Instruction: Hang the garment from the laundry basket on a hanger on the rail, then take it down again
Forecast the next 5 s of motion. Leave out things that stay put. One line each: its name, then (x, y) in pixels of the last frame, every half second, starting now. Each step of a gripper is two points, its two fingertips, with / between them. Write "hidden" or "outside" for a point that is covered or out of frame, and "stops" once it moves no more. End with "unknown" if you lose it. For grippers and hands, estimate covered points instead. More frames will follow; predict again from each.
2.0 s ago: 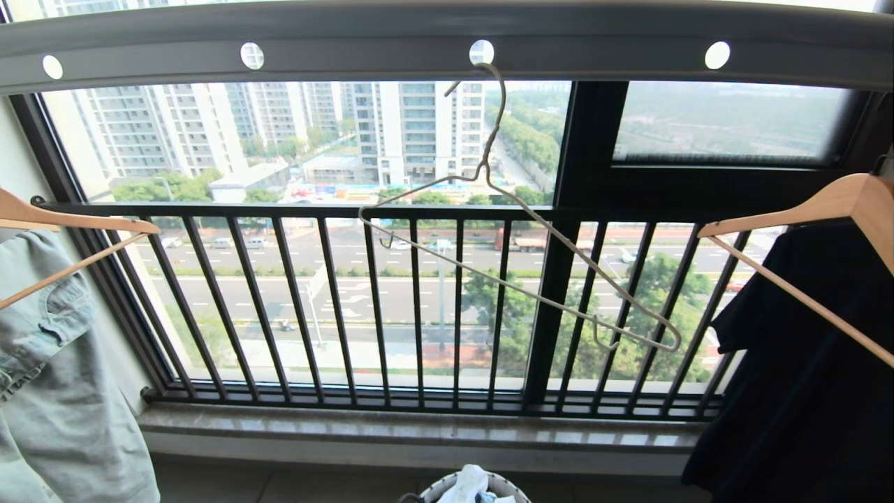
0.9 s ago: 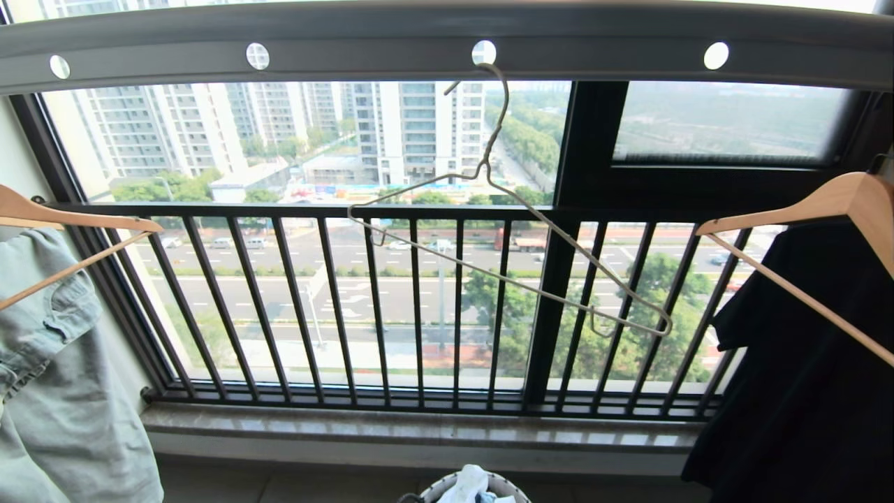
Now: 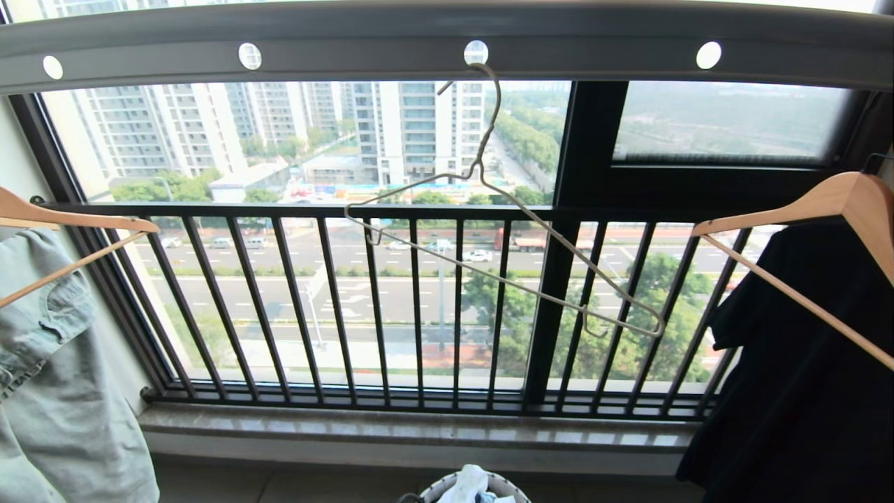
beige wire hanger: (500, 222) (504, 225) (508, 225) (508, 225) (505, 224) (504, 224) (508, 227) (512, 229) (507, 242) (475, 250) (452, 235)
robot's left gripper: outside outside (123, 256)/(125, 257) (396, 169)/(400, 169) (529, 174)/(534, 175) (589, 193)/(594, 194) (585, 202)/(588, 203) (568, 225)/(571, 227) (563, 206)/(567, 208) (521, 183)/(526, 185) (335, 199)/(413, 221)

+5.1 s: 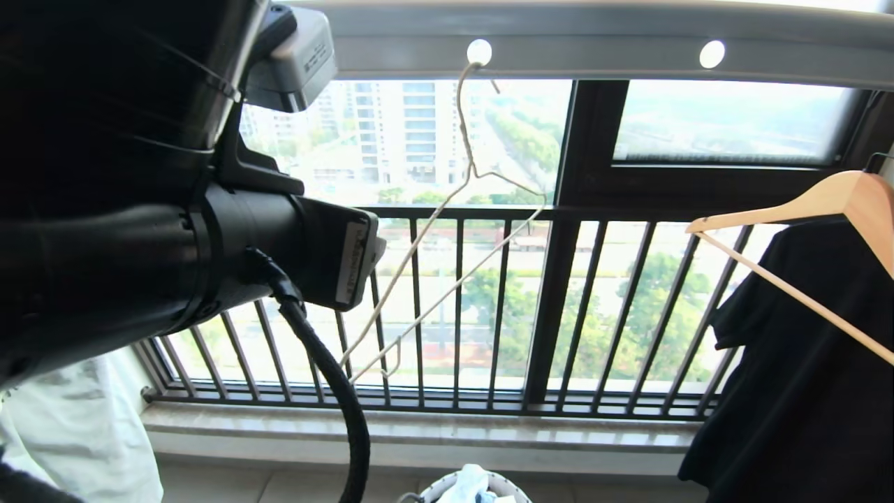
beige wire hanger: (447, 229) (452, 220) (449, 222) (443, 224) (449, 224) (449, 224) (446, 224) (444, 224) (434, 221) (419, 216) (409, 210)
robot's left gripper: (301, 218)/(387, 239) (349, 285)/(426, 292) (360, 290)/(438, 297) (365, 279)/(444, 287) (389, 255)/(466, 263) (391, 251)/(468, 261) (391, 250)/(468, 260) (401, 250)/(453, 258) (419, 263)/(424, 264) (413, 255)/(418, 257) (406, 253)/(411, 254)

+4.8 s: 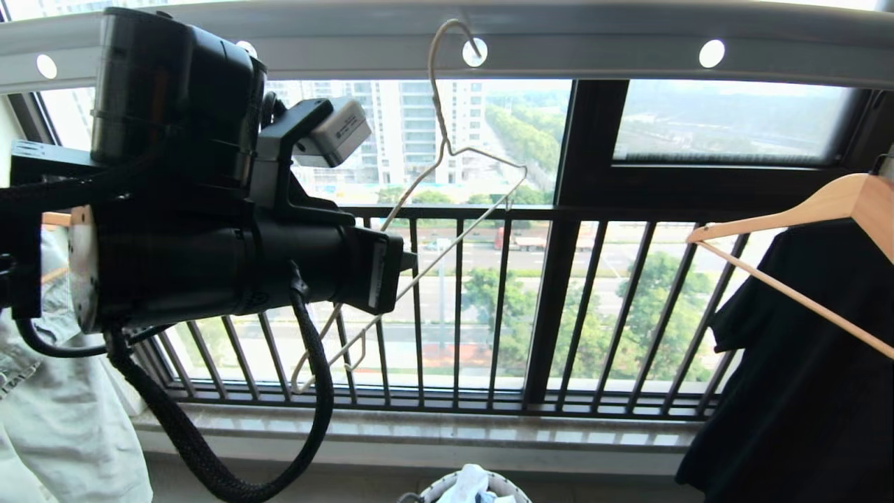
beige wire hanger: (416, 214) (399, 203) (388, 253) (377, 307) (385, 354) (396, 359) (393, 351) stops
robot's left gripper: (411, 254)/(417, 255) (392, 250)/(397, 252) (348, 278)/(354, 280) (322, 344)/(328, 347) (335, 410)/(339, 414) (344, 412)/(349, 416) (344, 403)/(349, 408) stops

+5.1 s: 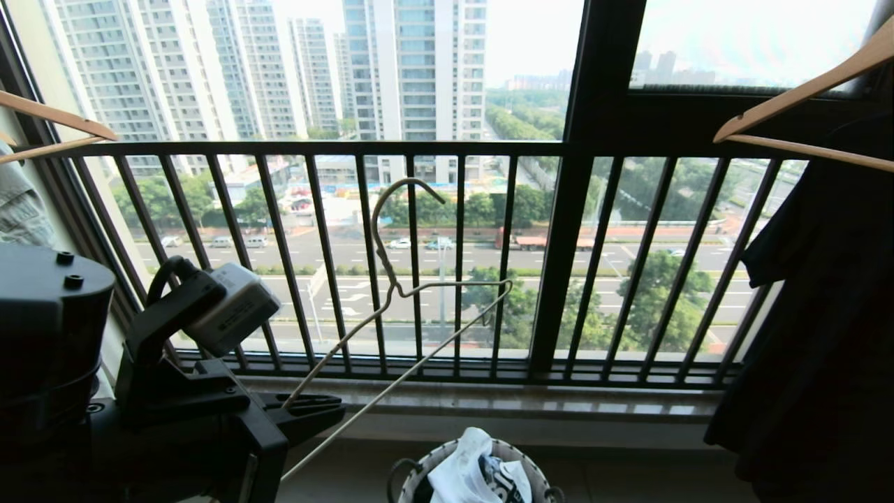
beige wire hanger: (388, 345) (387, 344) (384, 343) (383, 342) (383, 341) (381, 340) (379, 338) (374, 335) (370, 332) stops
white printed T-shirt: (478, 478) (479, 465) (482, 452) (483, 436) (483, 429) (483, 428) (483, 428) (485, 420) (487, 411) (489, 400) (491, 391)
robot's left gripper: (341, 401)/(346, 405) (340, 399)/(345, 404) (338, 398)/(343, 403) (337, 398)/(341, 402) (336, 398)/(341, 402) (337, 397)/(341, 401) (334, 395)/(339, 400) (331, 392)/(336, 396) stops

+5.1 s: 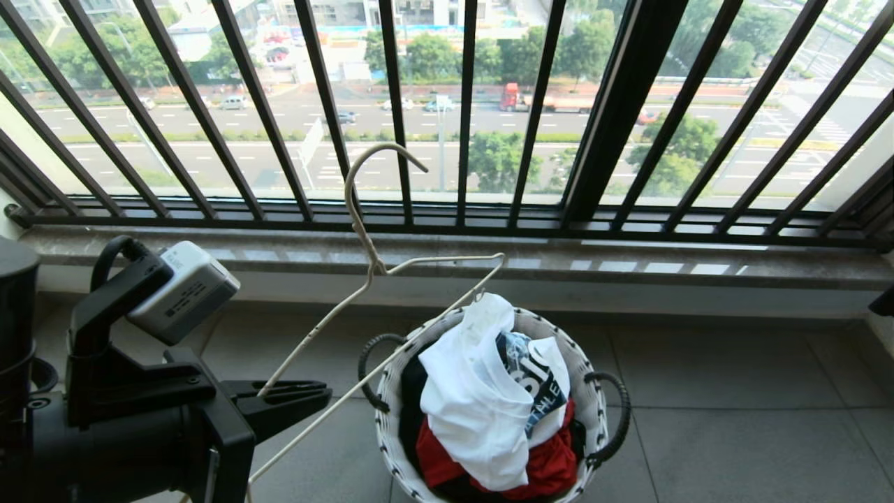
beige wire hanger: (366, 328) (365, 327) (350, 309) (335, 284) (323, 265) (307, 255) (300, 260) (306, 269) (308, 273) (305, 270) (300, 265)
robot's left gripper: (327, 390)/(332, 394) (327, 389)/(332, 394) (318, 377)/(322, 382) (306, 361)/(310, 365) (302, 341)/(307, 345) (287, 329)/(292, 332) (280, 330)/(285, 334) (284, 334)/(289, 338) (288, 339)/(293, 342) (286, 337)/(291, 341) (281, 334)/(286, 338)
robot's right gripper: outside outside outside outside outside (875, 405)/(877, 405) (676, 330)/(677, 330) (566, 282)/(567, 282) (513, 283)/(529, 276) (482, 299)/(521, 273) (483, 306)/(526, 267)

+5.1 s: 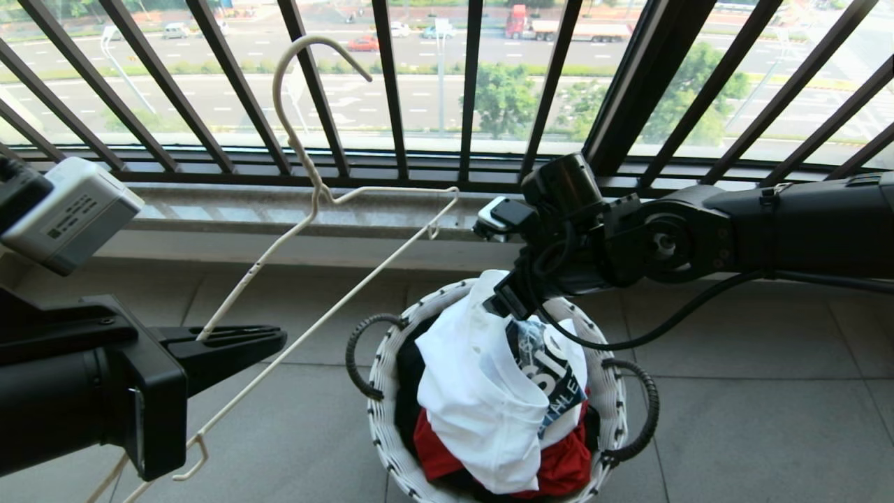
beige wire hanger: (299, 264) (299, 264) (299, 265) (296, 265) (286, 262) (276, 260) (256, 252) (235, 243) (218, 237) (226, 242) (235, 247)
white printed T-shirt: (499, 379) (499, 379) (499, 379) (498, 375) (496, 365) (493, 356) (495, 343) (496, 330) (498, 321) (500, 340) (502, 358)
robot's left gripper: (281, 334)/(286, 338) (279, 334)/(285, 337) (280, 335)/(286, 339) (280, 335)/(285, 339) (276, 339)/(281, 343) (256, 335)/(261, 340) (226, 337)/(231, 343) (199, 329)/(204, 335) (192, 328)/(197, 334) (202, 333)/(206, 339) (211, 337)/(215, 343)
robot's right gripper: (483, 305)/(526, 265) (476, 305)/(518, 262) (482, 297)/(513, 266) (494, 269)/(496, 268) (496, 255)/(498, 254) (479, 219)/(481, 218) (476, 187)/(478, 185) (491, 134)/(493, 132) (489, 170)/(491, 168) (501, 280)/(503, 278) (504, 298)/(506, 296)

